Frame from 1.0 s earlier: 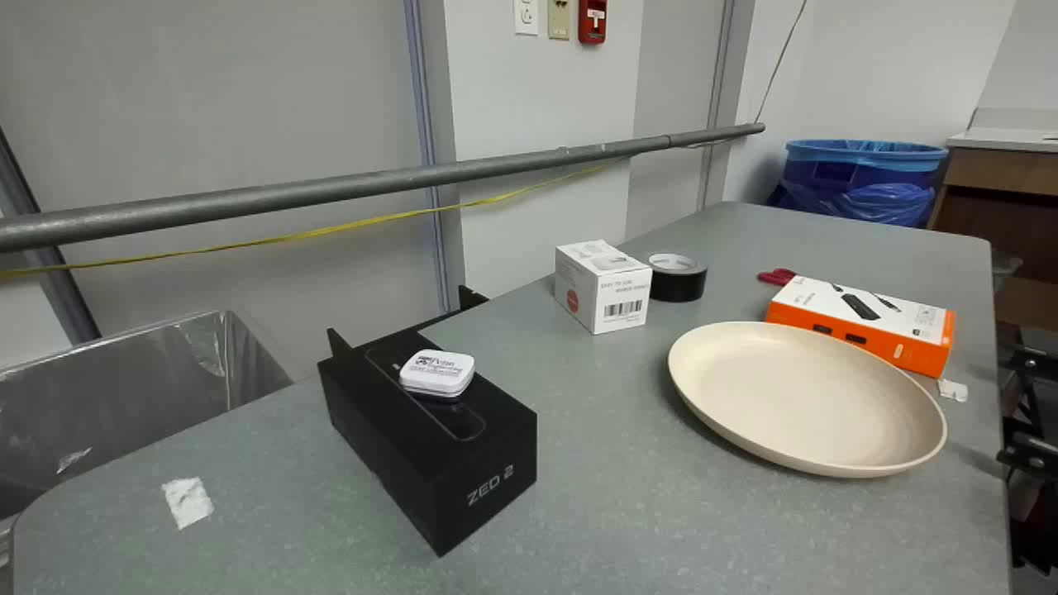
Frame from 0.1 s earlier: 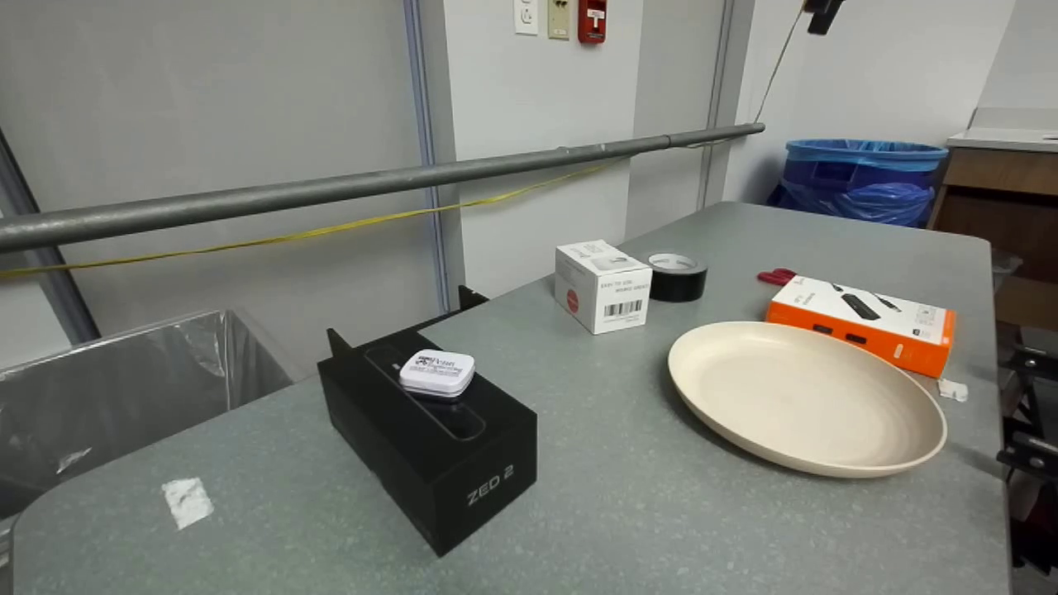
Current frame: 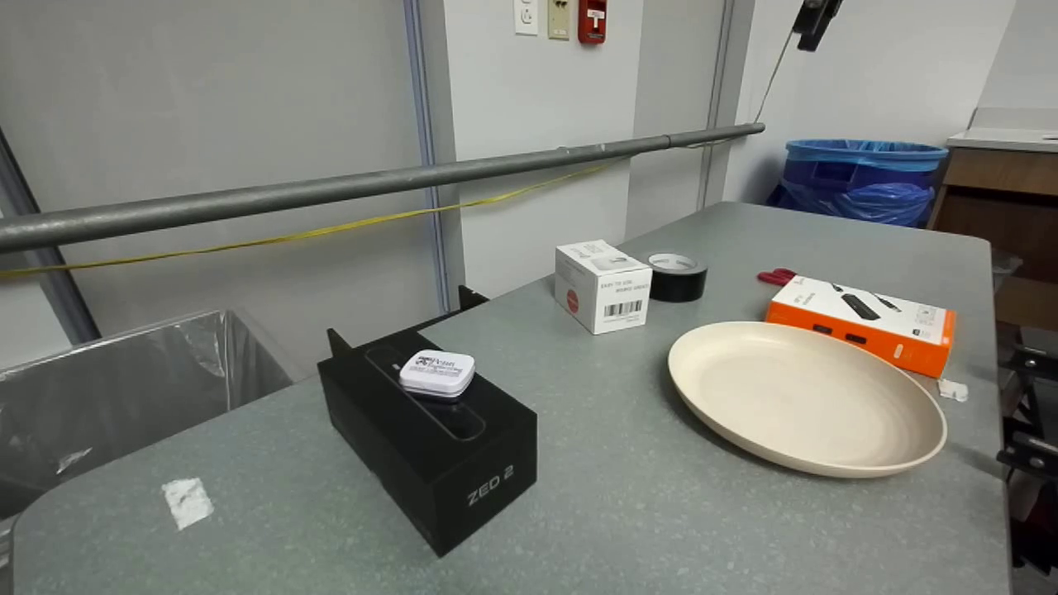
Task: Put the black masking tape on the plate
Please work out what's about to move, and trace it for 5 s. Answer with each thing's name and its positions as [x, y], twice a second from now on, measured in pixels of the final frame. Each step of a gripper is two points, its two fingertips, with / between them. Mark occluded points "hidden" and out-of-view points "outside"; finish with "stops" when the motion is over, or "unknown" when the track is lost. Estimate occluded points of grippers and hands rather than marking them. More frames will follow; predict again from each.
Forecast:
black tape roll: [674, 278] [674, 278] [674, 278] [674, 278] [674, 278] [674, 278] [674, 278] [674, 278] [680, 273] [683, 253] [736, 259]
black robot gripper: [807, 50]/[800, 31] [767, 144]/[765, 126] [762, 149]/[765, 129] [720, 183]/[731, 166] [682, 219]/[699, 204] [664, 256]/[686, 238] [661, 271]/[684, 253] [661, 286]/[680, 265] [662, 286]/[672, 275] [669, 266]/[674, 257] [744, 278]/[739, 266]

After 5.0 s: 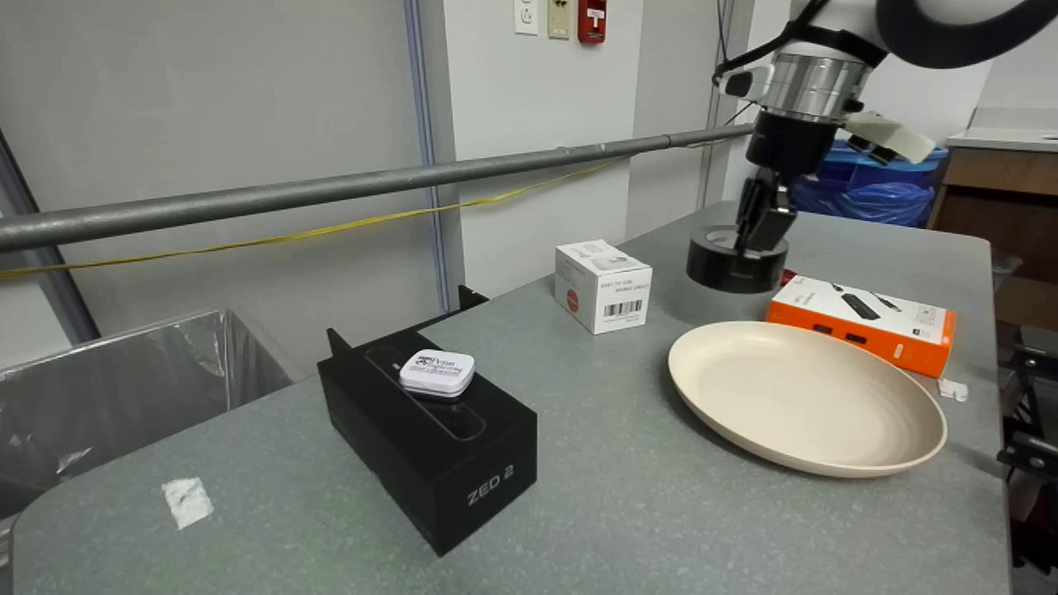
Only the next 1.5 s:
black tape roll: [736, 259] [798, 321] [798, 357] [795, 380]
black robot gripper: [744, 278]/[739, 266] [831, 351]/[817, 334] [839, 389]/[809, 359] [841, 413]/[800, 374]

